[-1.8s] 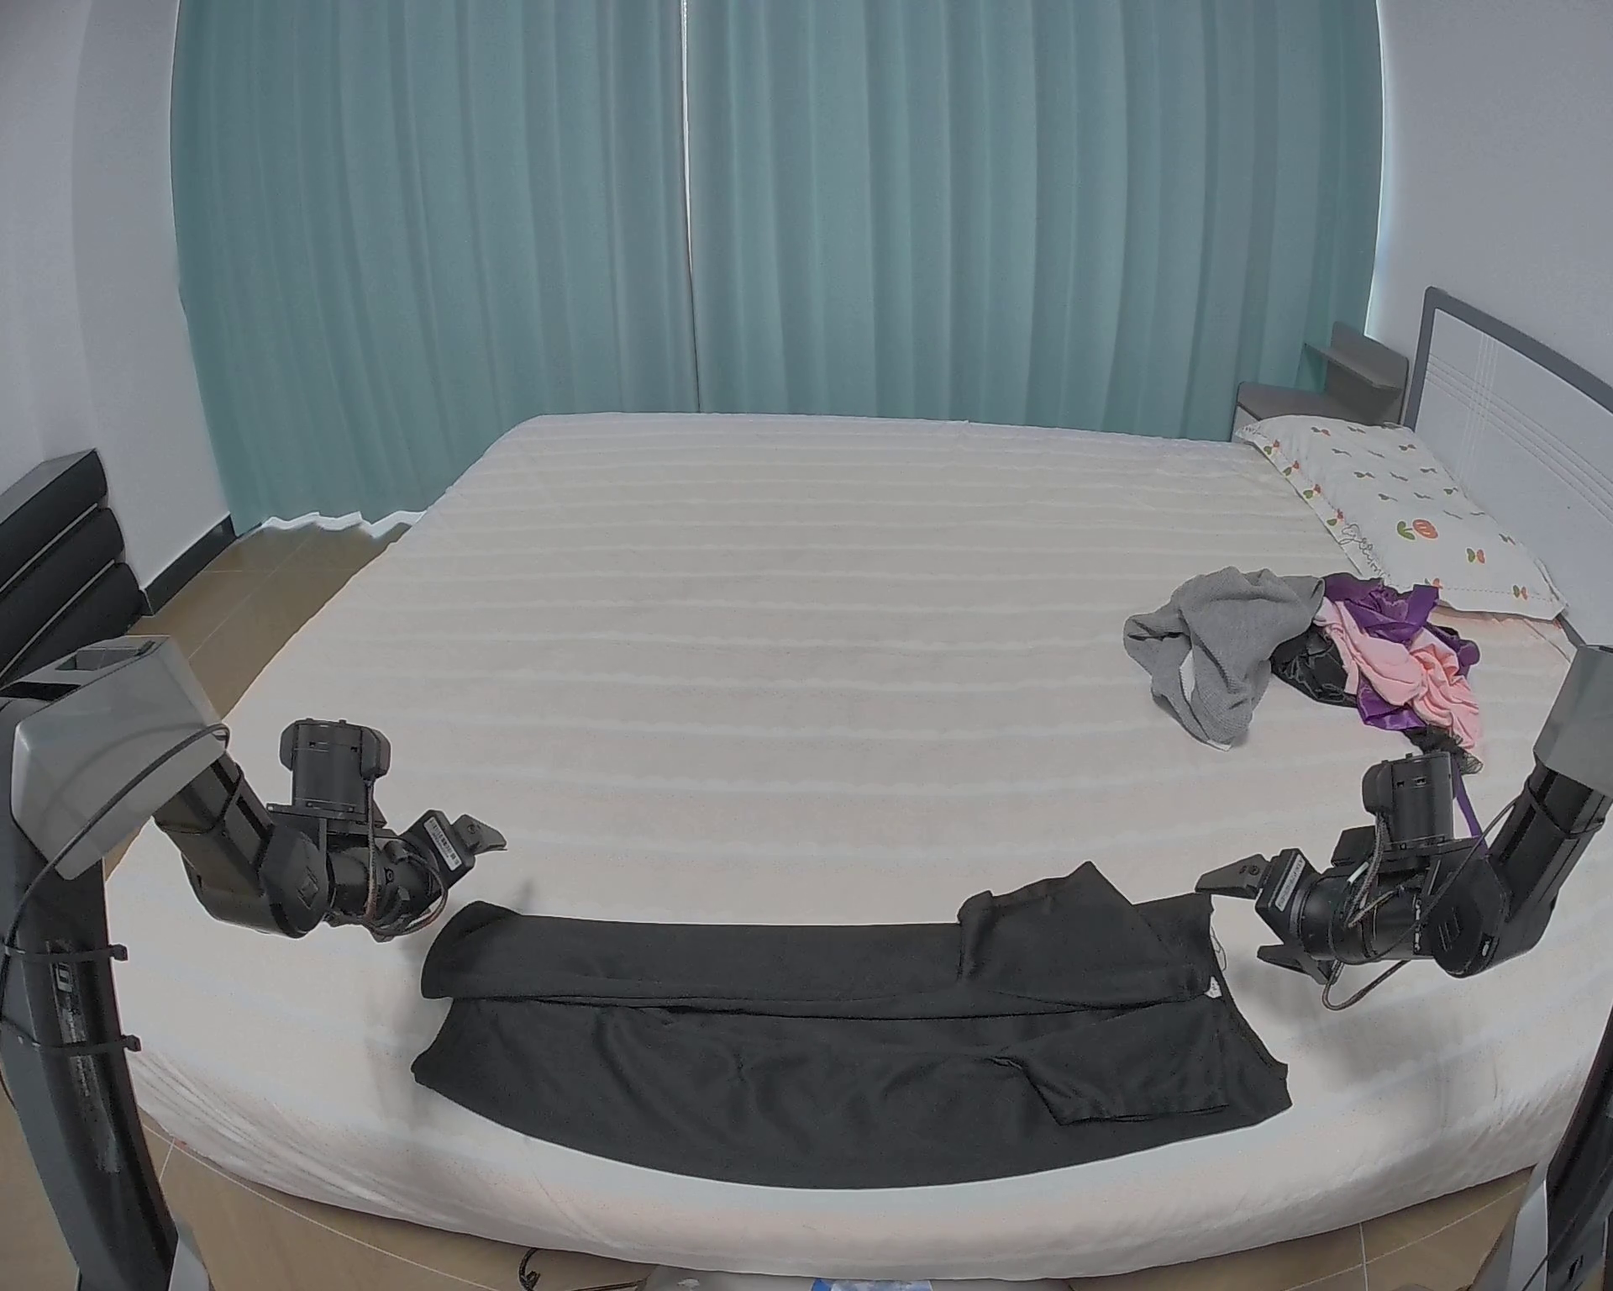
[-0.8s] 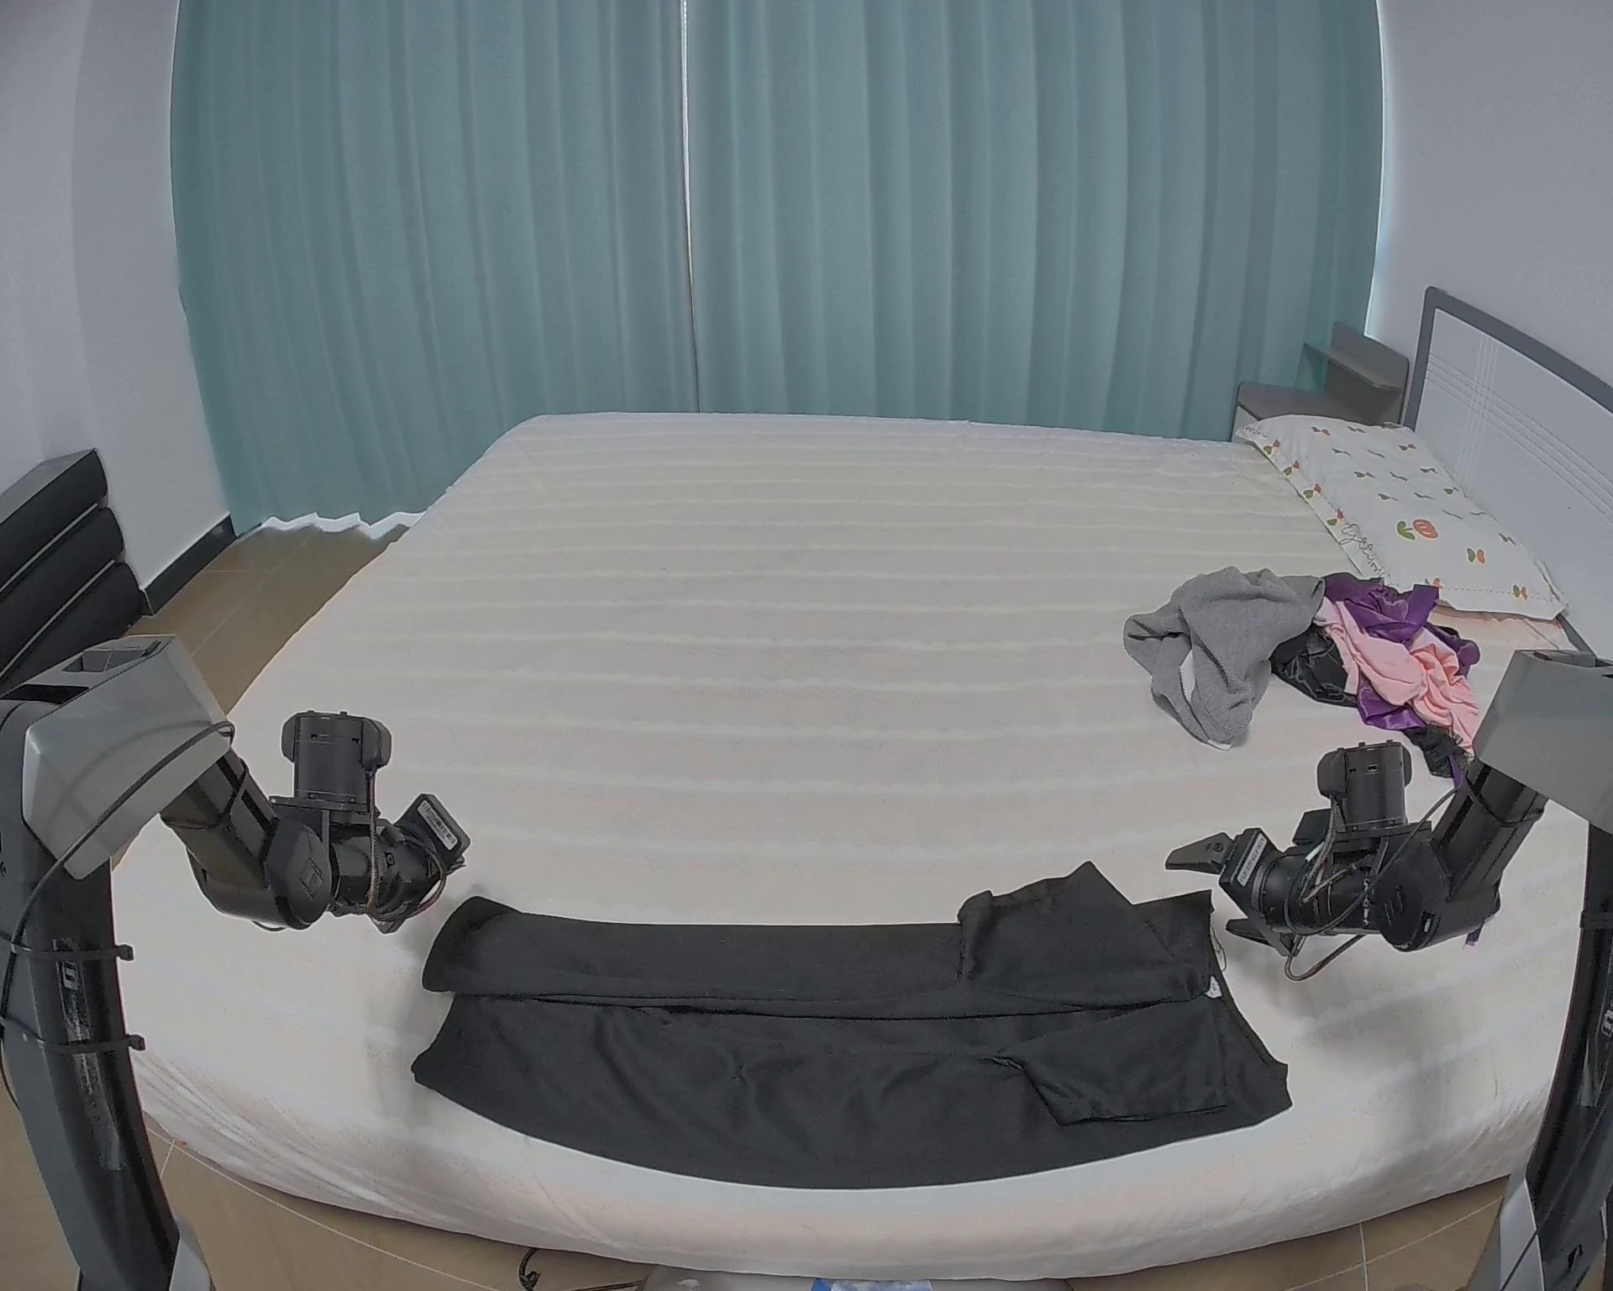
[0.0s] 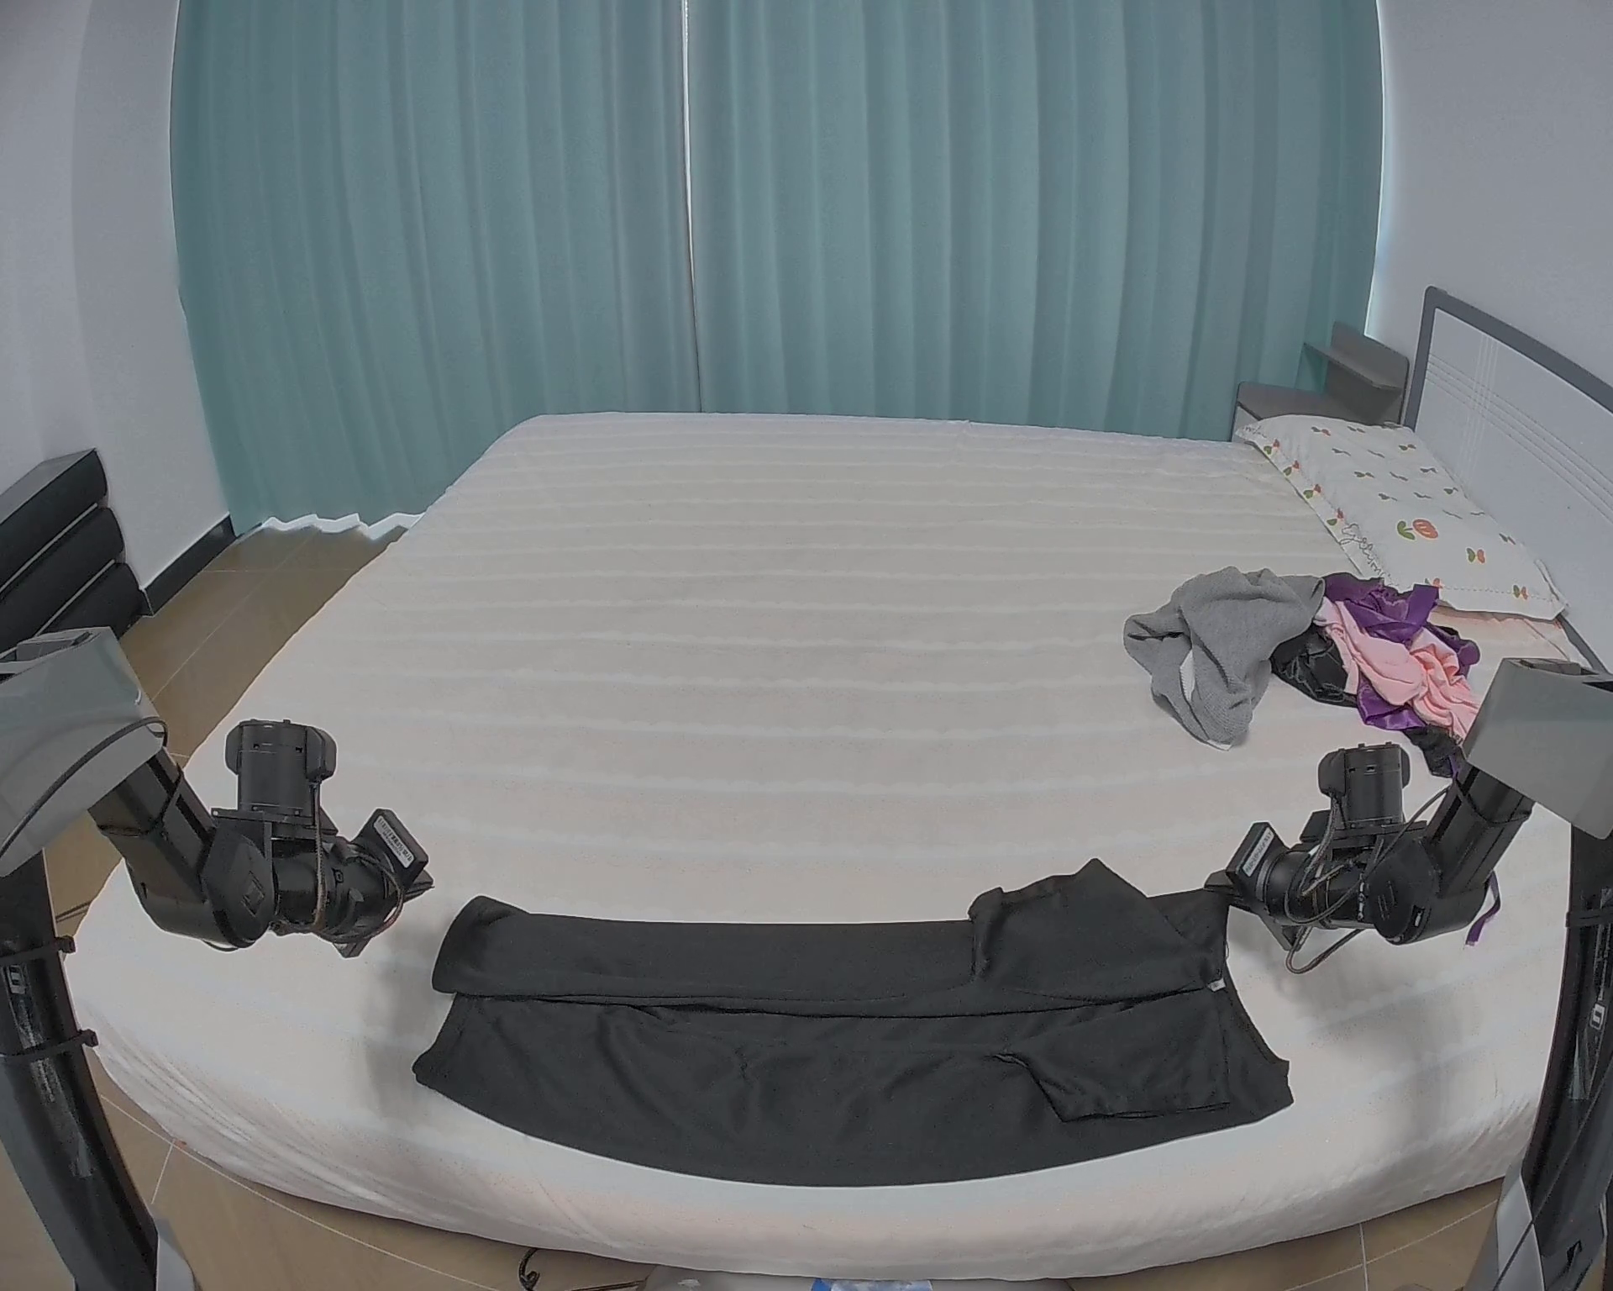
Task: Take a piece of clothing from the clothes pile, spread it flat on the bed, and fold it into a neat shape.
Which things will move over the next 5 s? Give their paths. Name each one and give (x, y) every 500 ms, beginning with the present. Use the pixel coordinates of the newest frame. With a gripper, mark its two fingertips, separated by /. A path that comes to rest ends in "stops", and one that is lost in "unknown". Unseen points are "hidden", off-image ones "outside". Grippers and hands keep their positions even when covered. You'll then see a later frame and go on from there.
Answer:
black dress: (862, 1031) (862, 1019) (862, 1005) (862, 993) (861, 993) (855, 995) stops
robot's left gripper: (427, 886)/(431, 882) (423, 936)/(426, 932) (426, 974)/(429, 970) (414, 1035)/(483, 964) (429, 1036)/(492, 981) (418, 1051)/(423, 1048) (404, 1067)/(422, 1058) (362, 1023)/(447, 969) (409, 899)/(482, 833) (458, 877)/(526, 816) (473, 883)/(509, 851)
robot's right gripper: (1212, 887)/(1219, 896) (1202, 859)/(1251, 934) (1211, 861)/(1256, 937) (1208, 863)/(1252, 940) (1208, 862)/(1253, 939) (1209, 862)/(1253, 938) (1208, 871)/(1254, 947) (1200, 870)/(1248, 945) stops

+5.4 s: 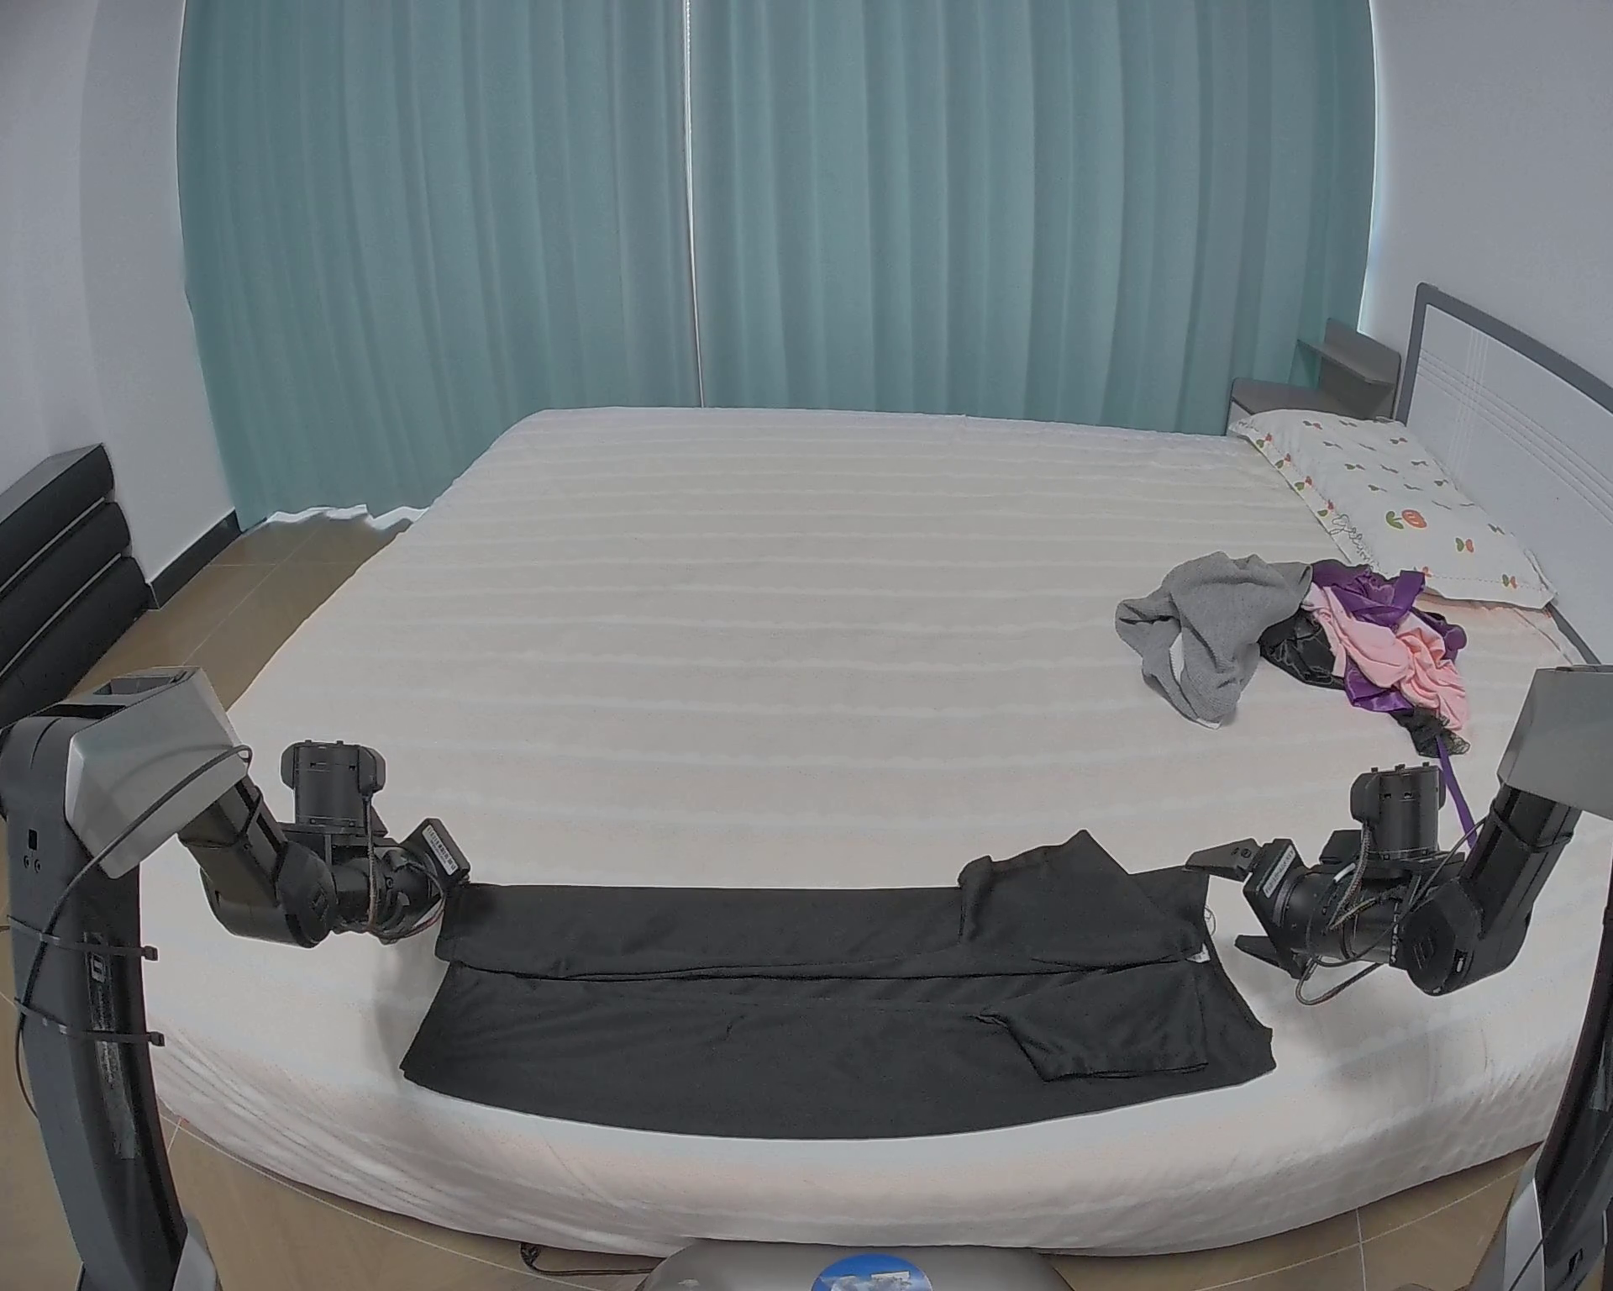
robot's left gripper: (463, 881)/(467, 877) (454, 874)/(458, 871) (450, 864)/(454, 860) (451, 866)/(454, 862) (452, 868)/(455, 864) (437, 884)/(470, 851) (424, 894)/(480, 821) stops
robot's right gripper: (1191, 869)/(1239, 944) (1180, 864)/(1229, 938) (1169, 847)/(1218, 919) (1180, 862)/(1195, 884) (1203, 862)/(1206, 866) (1188, 842)/(1223, 892) (1139, 844)/(1195, 900) (1096, 867)/(1163, 906) (1133, 909)/(1139, 911) (1168, 916)/(1172, 918) (1110, 868)/(1178, 902)

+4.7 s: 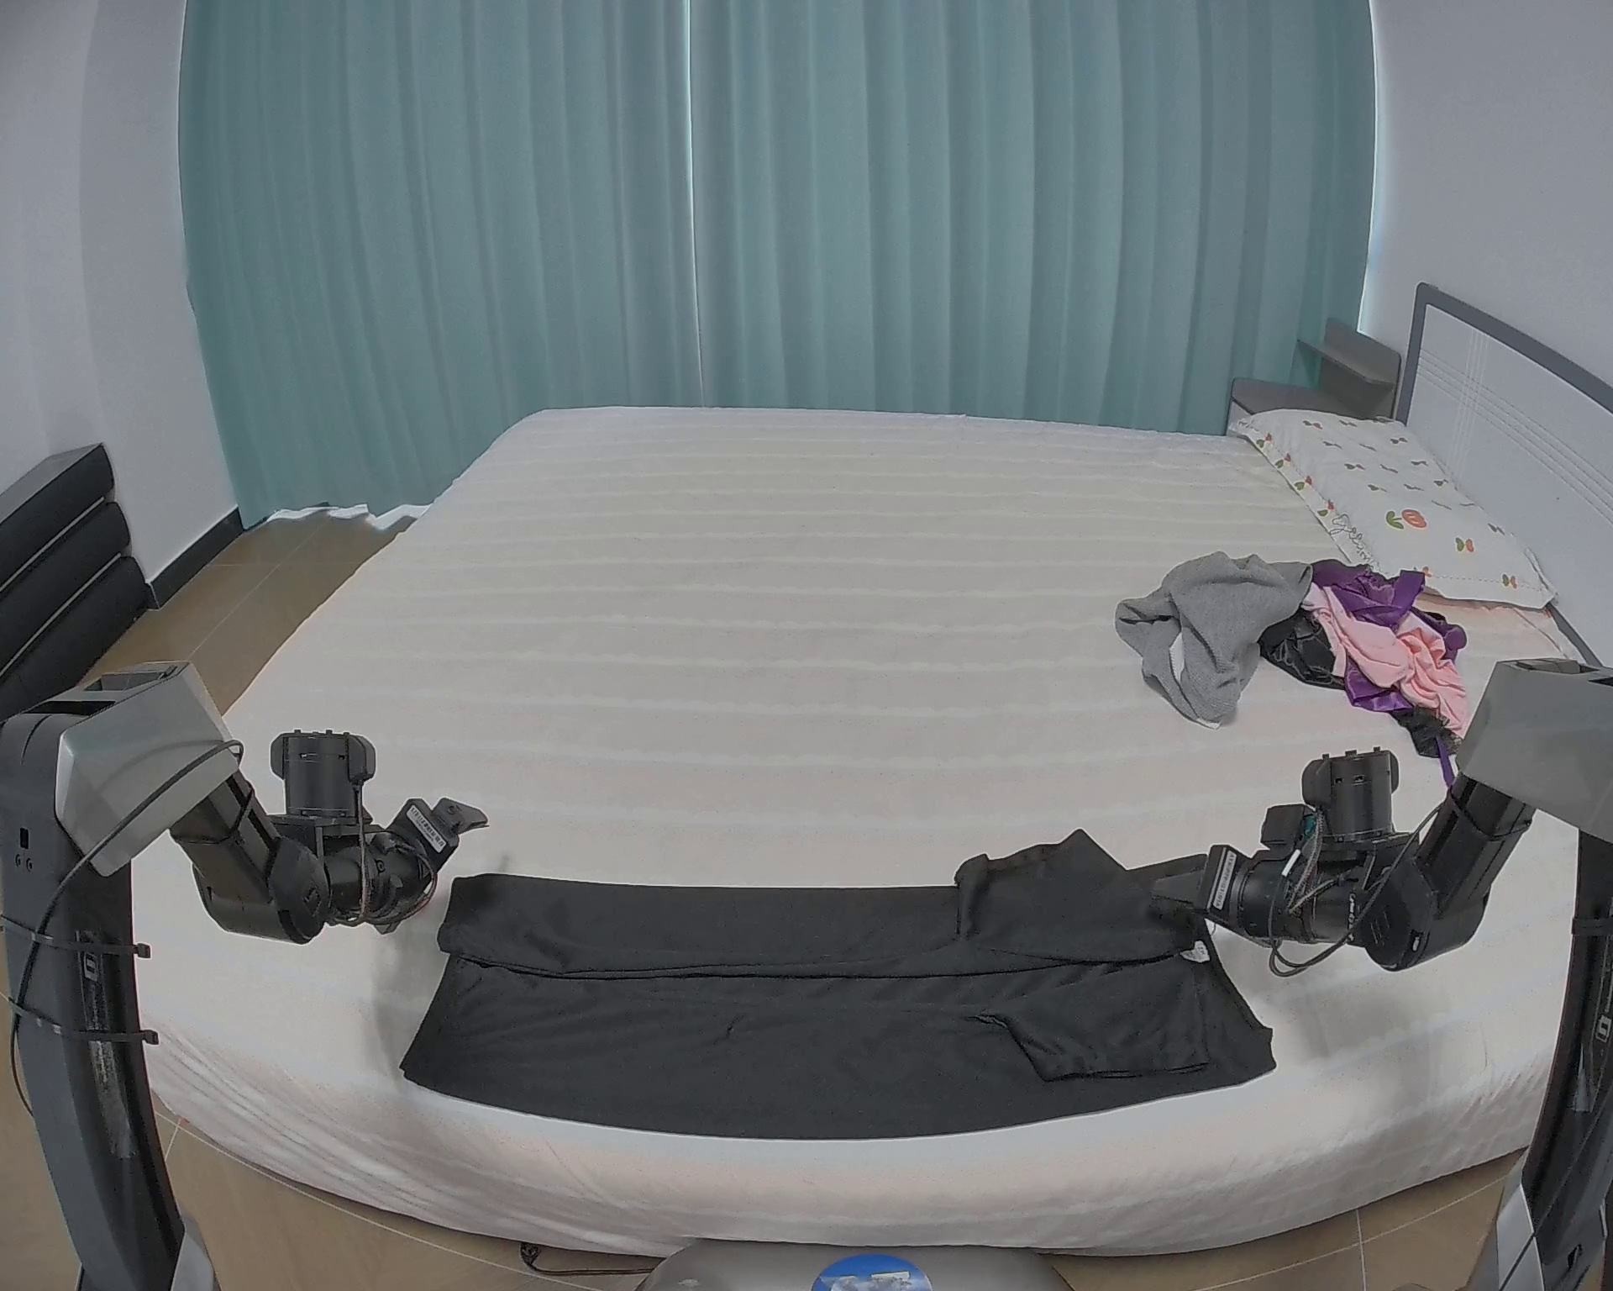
robot's left gripper: (424, 895)/(481, 823) (424, 894)/(481, 822) (424, 896)/(481, 824) (424, 895)/(481, 823) (424, 894)/(481, 822) (421, 903)/(480, 831) (429, 934)/(503, 883) (455, 939)/(536, 904) (454, 966)/(539, 941) (489, 960)/(495, 958) (483, 942)/(490, 939)
robot's right gripper: (1157, 894)/(1178, 905) (1102, 876)/(1171, 910) (1144, 912)/(1148, 914) (1170, 931)/(1173, 933) (1183, 941)/(1186, 943) (1166, 933)/(1214, 959) (1179, 915)/(1236, 966) (1178, 931)/(1233, 982) (1183, 937)/(1236, 988) (1184, 937)/(1237, 989) (1212, 916)/(1259, 973)

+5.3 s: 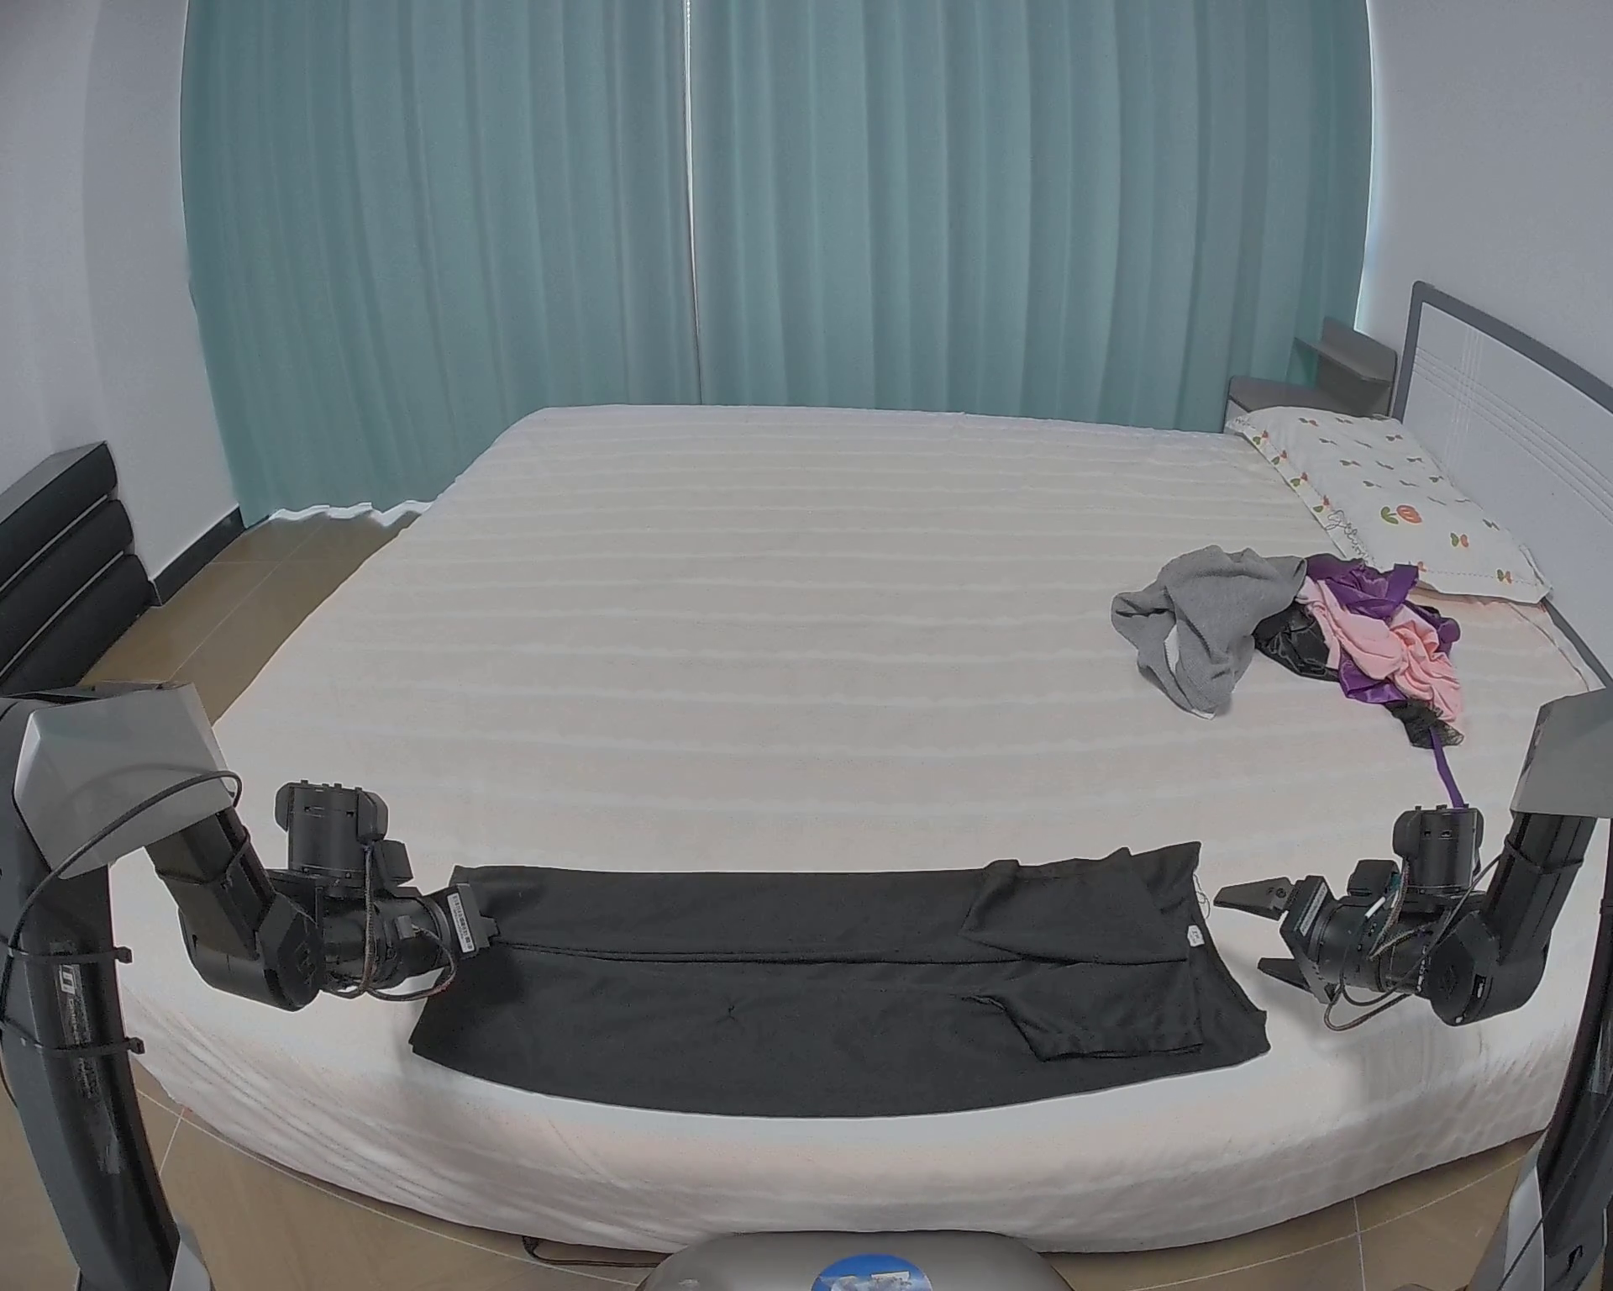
black dress: (847, 983) (852, 963) (800, 967) (748, 972) (696, 976) (648, 971) (642, 978) (645, 984) (645, 991) (696, 991) (746, 991)
robot's left gripper: (484, 932)/(490, 930) (511, 906)/(518, 902) (525, 882)/(531, 878) (568, 854)/(575, 851) (654, 847)/(663, 844) (709, 851)/(718, 848) (747, 869)/(768, 860) (717, 896)/(831, 850) (653, 926)/(742, 845) (598, 929)/(664, 834) (582, 944)/(644, 849)

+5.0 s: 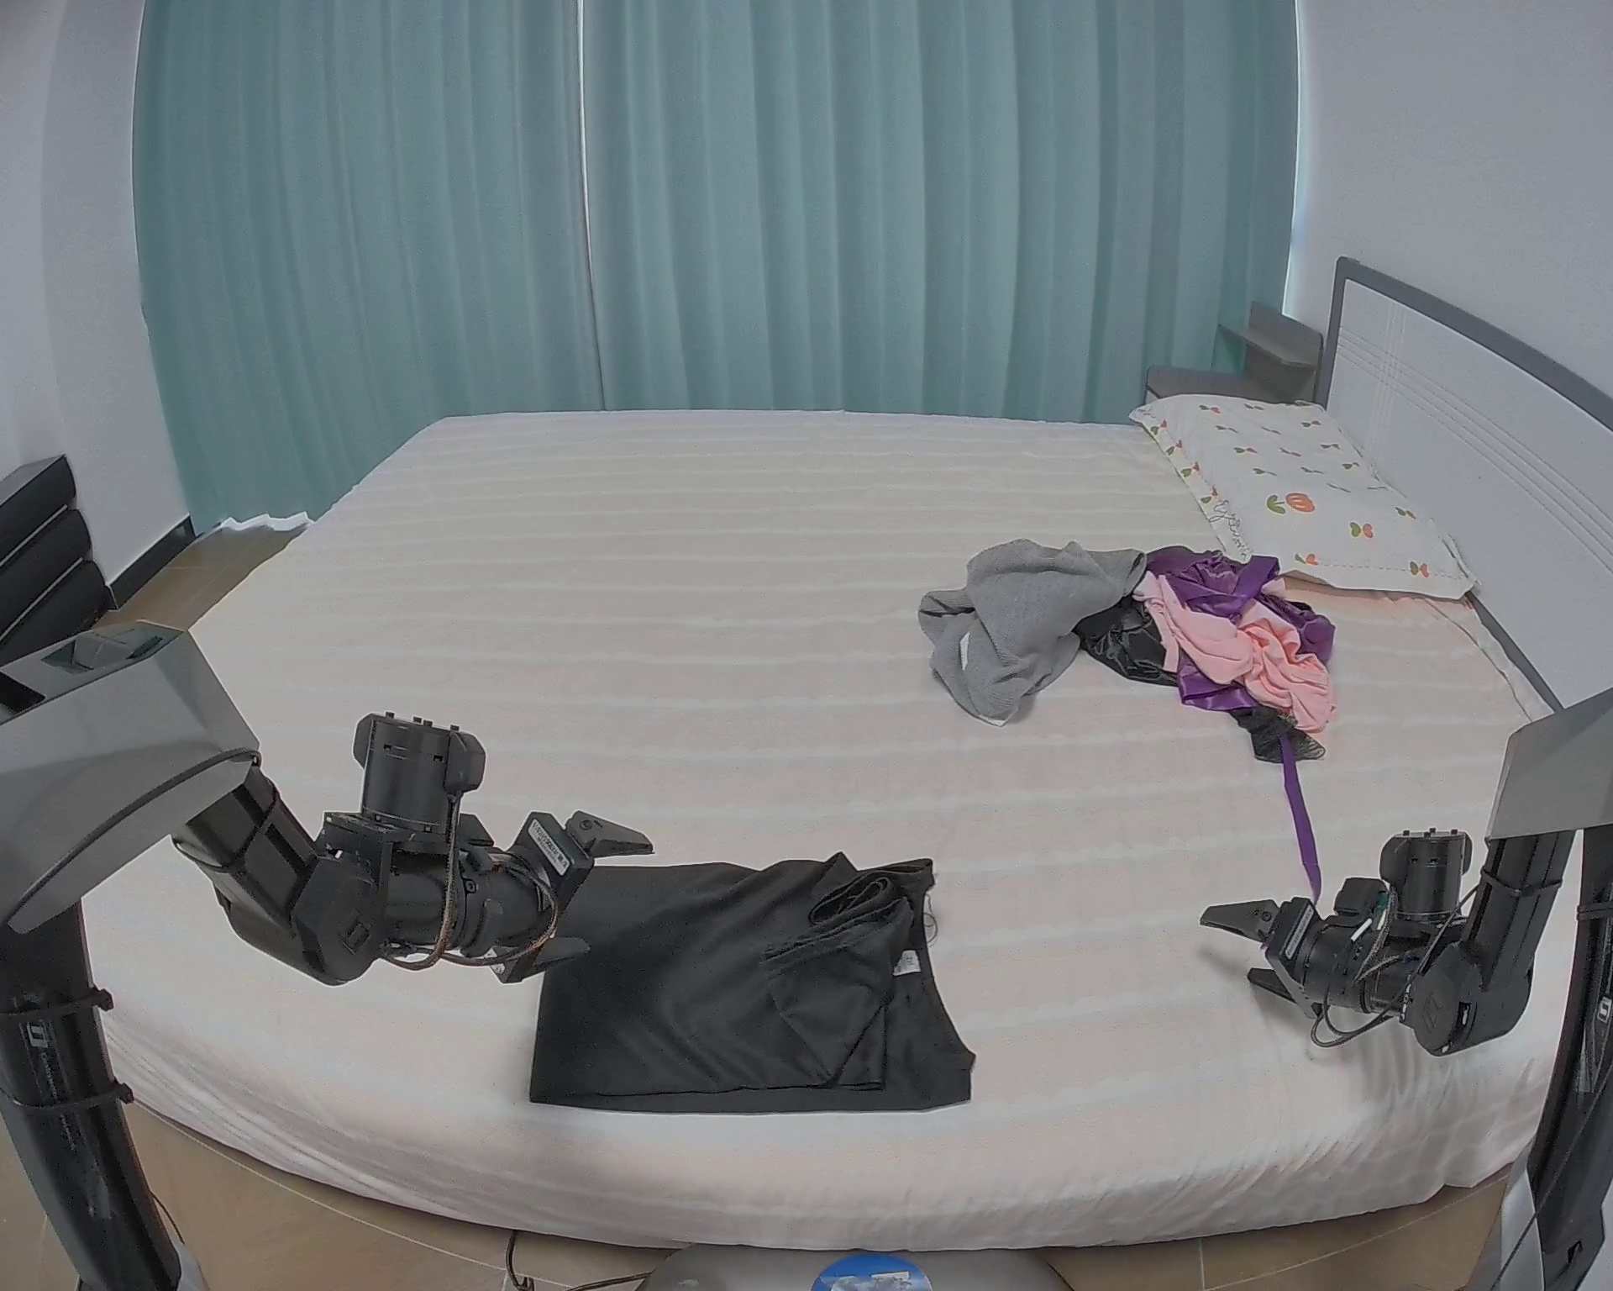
black dress: (746, 991) (870, 988) (996, 986) (1001, 988) (1007, 991) stops
robot's right gripper: (1204, 921)/(1248, 979) (1137, 921)/(1202, 969) (1036, 965)/(1141, 987) (1024, 961)/(1141, 965) (1090, 961)/(1200, 970) (1155, 969)/(1254, 990) (1184, 942)/(1265, 979) (1116, 965)/(1195, 1011) (1162, 998)/(1167, 1001) (1214, 1013)/(1218, 1015) (1228, 1011)/(1250, 1017)

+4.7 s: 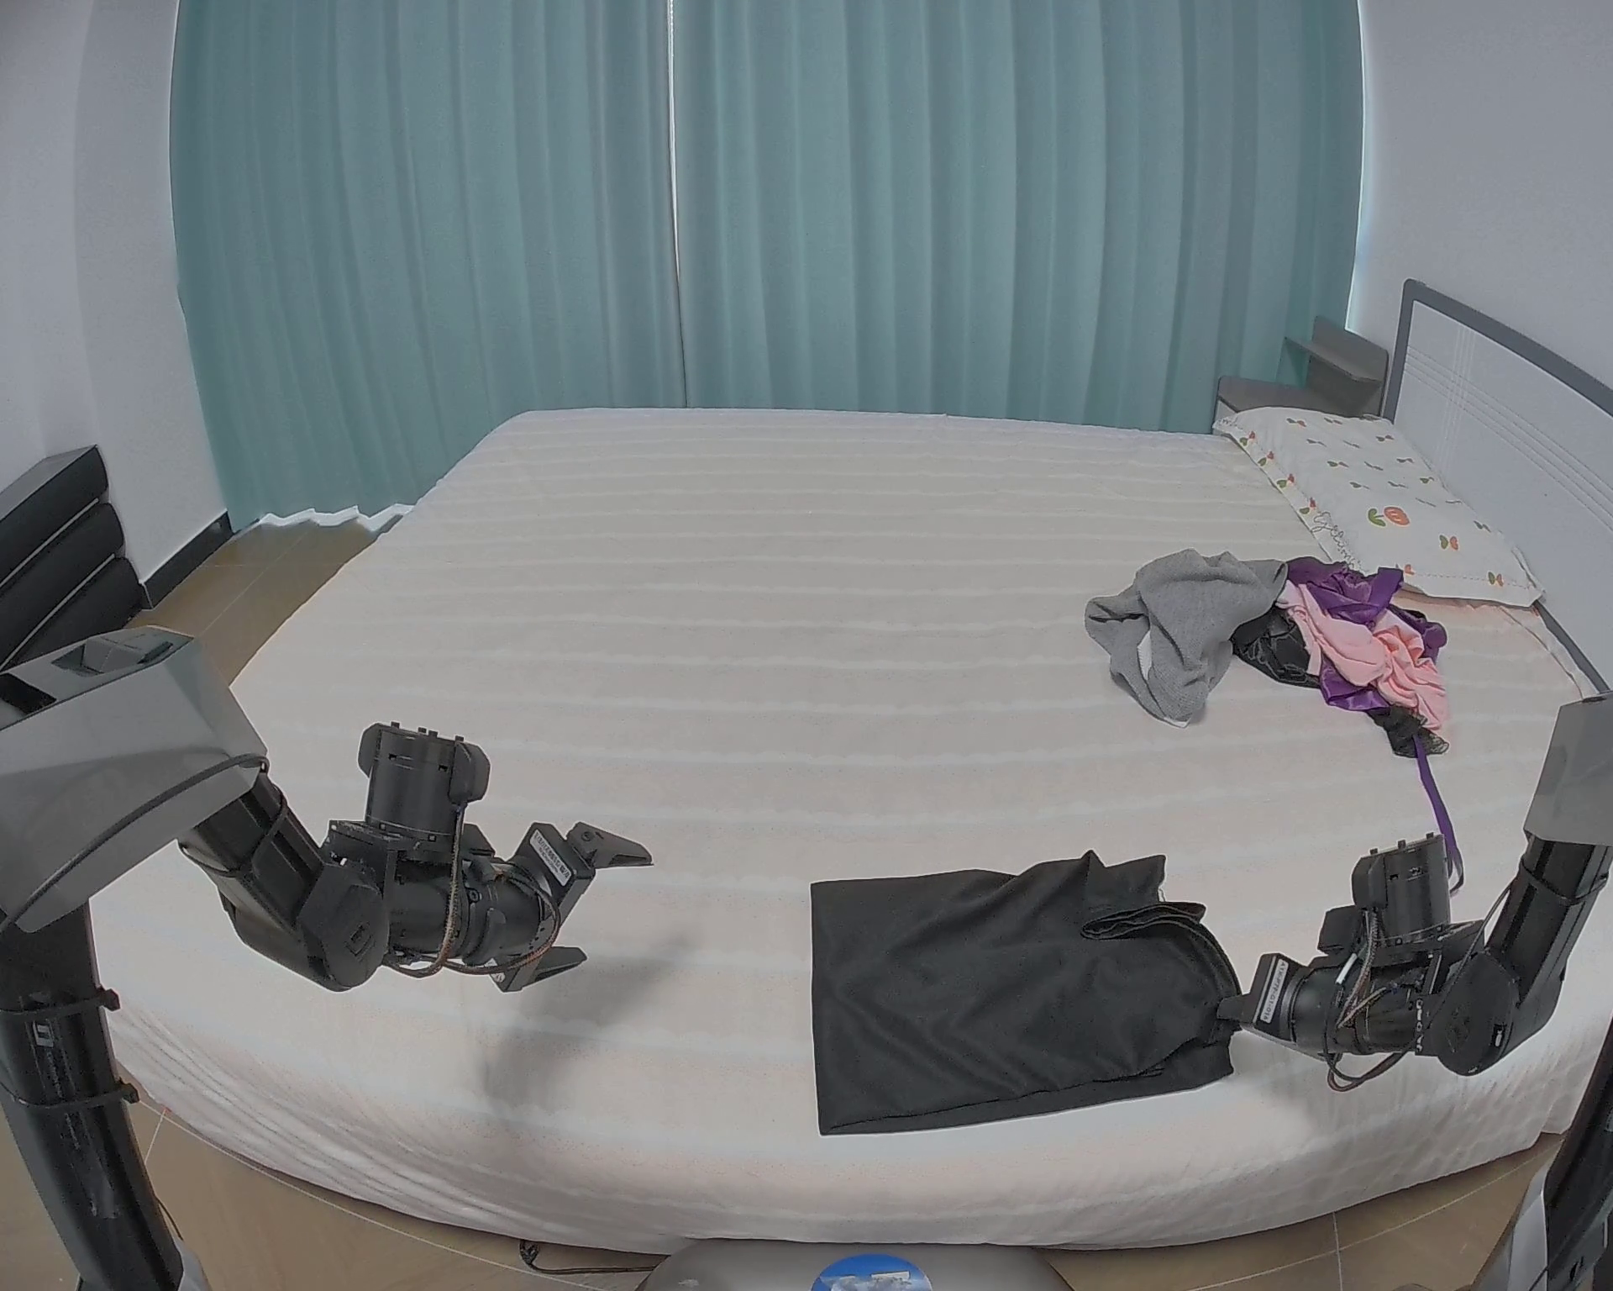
robot's right gripper: (1224, 1013)/(1229, 1015) (1207, 970)/(1281, 994) (1103, 906)/(1185, 950) (1023, 907)/(1111, 952) (1059, 865)/(1142, 917) (1142, 794)/(1211, 855) (1123, 822)/(1187, 868) (1178, 845)/(1182, 848) (1164, 830)/(1215, 874) (1180, 918)/(1243, 962) (1191, 992)/(1250, 1028)

